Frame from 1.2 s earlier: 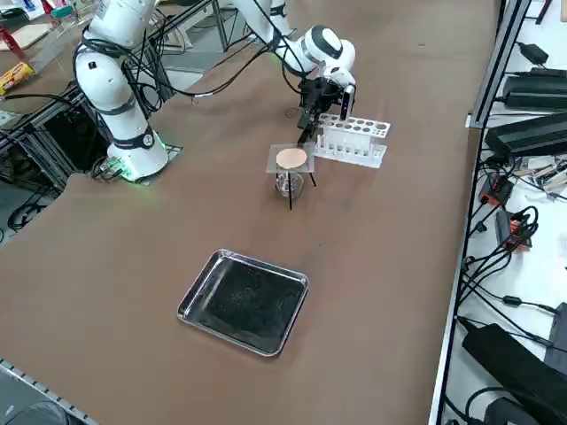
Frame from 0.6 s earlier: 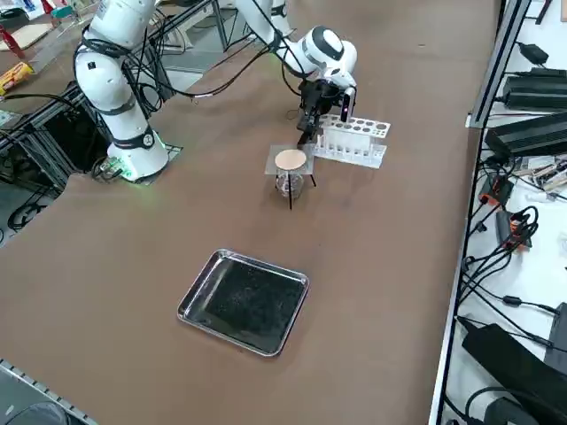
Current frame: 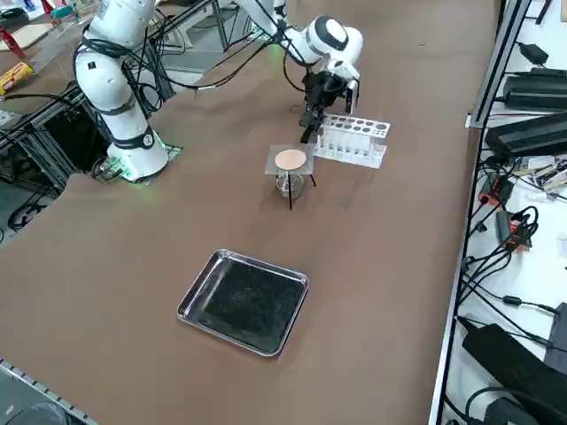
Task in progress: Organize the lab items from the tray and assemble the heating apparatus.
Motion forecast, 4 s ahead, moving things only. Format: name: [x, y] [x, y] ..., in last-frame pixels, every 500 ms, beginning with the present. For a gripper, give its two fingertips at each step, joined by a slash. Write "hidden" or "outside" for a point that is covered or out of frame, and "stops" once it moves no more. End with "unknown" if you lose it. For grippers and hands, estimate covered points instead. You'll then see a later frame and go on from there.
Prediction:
gripper: [302, 125]/[305, 141] [309, 105]/[314, 118] [309, 77]/[317, 86] [302, 77]/[315, 78] [297, 87]/[314, 79] [287, 91]/[308, 78] [286, 85]/[307, 68] [274, 70]/[294, 52] [257, 64]/[274, 45]

